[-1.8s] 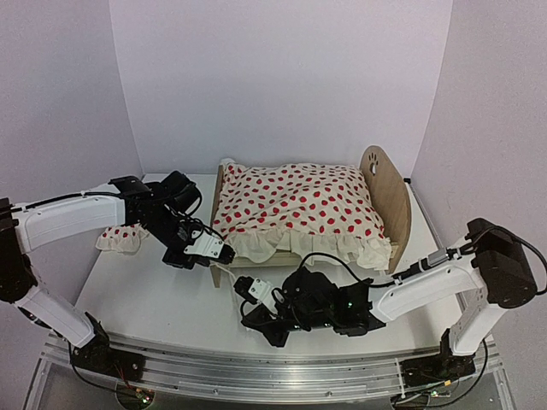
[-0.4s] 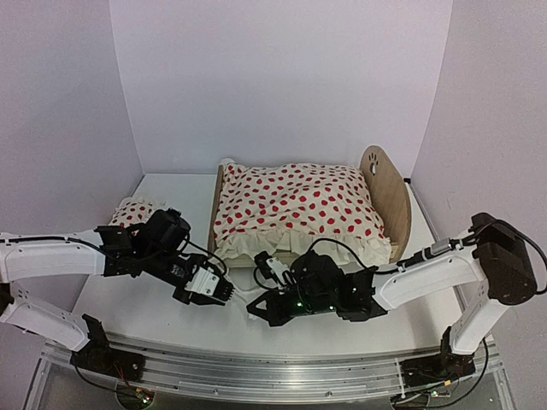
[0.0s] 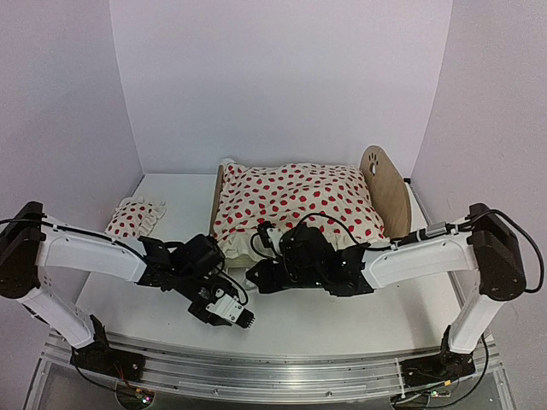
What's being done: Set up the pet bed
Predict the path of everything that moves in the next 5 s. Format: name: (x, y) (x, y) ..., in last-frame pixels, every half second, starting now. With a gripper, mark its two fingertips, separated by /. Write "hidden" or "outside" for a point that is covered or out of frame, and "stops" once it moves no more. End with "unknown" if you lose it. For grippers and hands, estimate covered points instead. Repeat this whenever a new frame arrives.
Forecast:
robot's left gripper: (240, 307)/(230, 323) (251, 286)/(247, 305) (251, 288)/(250, 299) (234, 301)/(234, 301) (247, 289)/(245, 300) (253, 281)/(251, 298) (264, 289)/(263, 302) (258, 295)/(258, 295) (231, 264)/(231, 264) (209, 272)/(209, 272) (199, 263)/(199, 263)
robot's right gripper: (249, 275)/(249, 275) (257, 256)/(257, 256) (257, 255)/(257, 255) (261, 273)/(261, 273) (264, 278)/(265, 278) (265, 246)/(265, 246) (266, 239)/(266, 239) (266, 239)/(266, 239) (261, 269)/(262, 269) (248, 318)/(253, 315) (217, 263)/(222, 260)

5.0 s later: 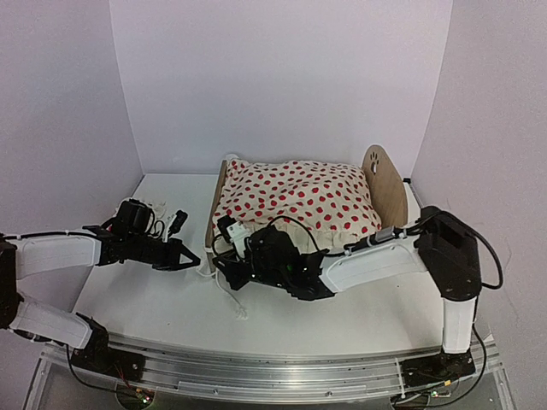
robot's left gripper: (198, 262)/(199, 262) (198, 263)/(199, 263) (198, 261)/(199, 261) (197, 261)/(197, 261) (197, 261)/(197, 261) (204, 254)/(204, 254) (214, 258)/(214, 258) (217, 259)/(217, 260) stops
robot's right gripper: (215, 261)/(219, 258) (215, 255)/(217, 253) (214, 258)/(217, 255) (213, 250)/(213, 249) (211, 256)/(211, 256) (213, 261)/(213, 261) (212, 263)/(212, 263) (218, 270)/(221, 267) (224, 265)/(231, 255) (227, 275)/(227, 261) (221, 263)/(220, 254)

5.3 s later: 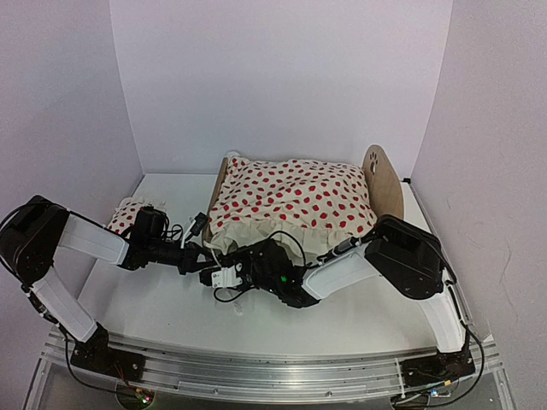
robot's left gripper: (218, 260)/(218, 260) (218, 259)/(218, 259) (214, 254)/(217, 257) (204, 256)/(205, 265) (234, 298)/(220, 318) (251, 293)/(235, 307) (238, 312)/(237, 312) (219, 273)/(219, 274) (188, 267)/(188, 267) (163, 267)/(163, 267) (171, 270)/(171, 270)
robot's right gripper: (221, 258)/(220, 256) (226, 262)/(226, 261) (234, 263)/(234, 263) (241, 269)/(241, 269) (241, 264)/(241, 264) (241, 263)/(241, 263) (243, 265)/(243, 265) (245, 259)/(245, 259) (246, 238)/(246, 238) (238, 206)/(238, 206) (266, 186)/(266, 186)

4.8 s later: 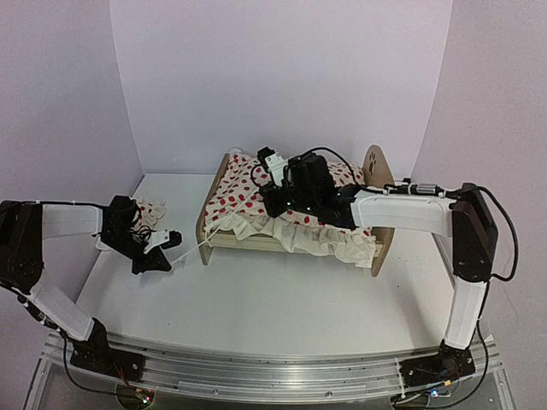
large strawberry-print cushion with ruffle and ties: (291, 207) (291, 207) (291, 207) (291, 207) (291, 207) (291, 207) (290, 207) (286, 206) (274, 204) stops
robot's left gripper: (169, 268)/(169, 268) (171, 276)/(171, 277) (177, 283)/(177, 283) (176, 277)/(175, 289) (176, 227)/(178, 246) (223, 219)/(224, 240) (213, 225)/(213, 225) (211, 226)/(208, 243) (287, 193)/(286, 219) (320, 192)/(327, 219) (326, 201)/(326, 201)
robot's right gripper: (262, 190)/(262, 190) (266, 188)/(266, 188) (212, 237)/(213, 237) (193, 300)/(201, 285) (242, 268)/(263, 245) (334, 231)/(360, 229) (348, 245)/(368, 244) (352, 241)/(352, 241) (334, 205)/(334, 205) stops

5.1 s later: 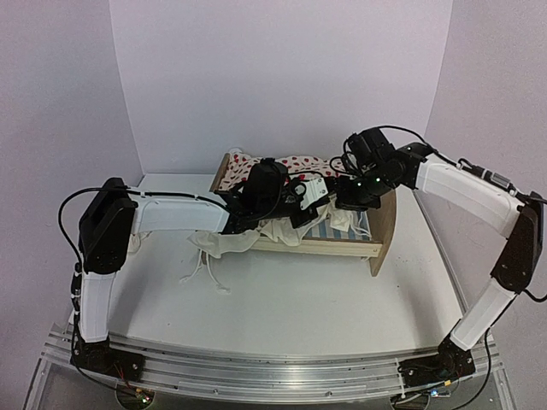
robot's left gripper: (326, 201)/(326, 202) (319, 194)/(319, 195) stops
robot's right gripper: (337, 205)/(340, 205) (358, 203)/(366, 202) (355, 241)/(361, 239) (353, 230)/(359, 228) (351, 231)/(355, 229) (355, 231)/(355, 231) (368, 221)/(368, 221) (377, 211)/(377, 211) (375, 202)/(375, 202) (362, 207)/(362, 208) (321, 247)/(324, 248)

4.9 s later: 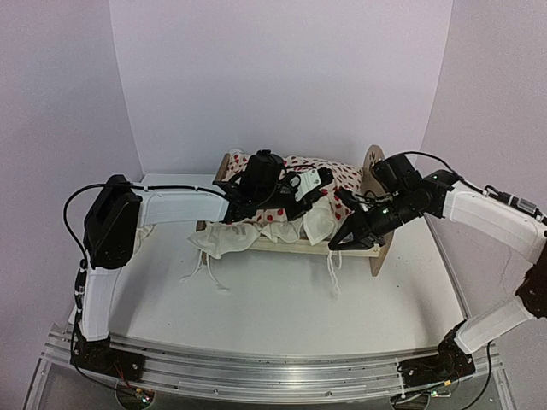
large strawberry-print cushion with ruffle and ties: (281, 203) (281, 203) (281, 203) (281, 203) (281, 203) (281, 203) (282, 204) (285, 205) (290, 208) stops
robot's left gripper: (320, 196)/(320, 197) (313, 193)/(313, 193) (312, 194)/(312, 194) (313, 194)/(313, 194) (313, 194)/(313, 194) (313, 194)/(313, 195) (315, 197)/(315, 198) (319, 204)/(319, 204) (329, 212)/(329, 212) (329, 213)/(334, 232) (305, 225)/(306, 247)
robot's right gripper: (331, 247)/(331, 247) (320, 255)/(331, 257) (337, 286)/(349, 284) (321, 273)/(335, 269) (327, 265)/(327, 265) (348, 236)/(348, 236) (377, 214)/(377, 214) (368, 227)/(379, 221) (369, 222)/(391, 218) (370, 224)/(392, 223) (373, 231)/(395, 232)

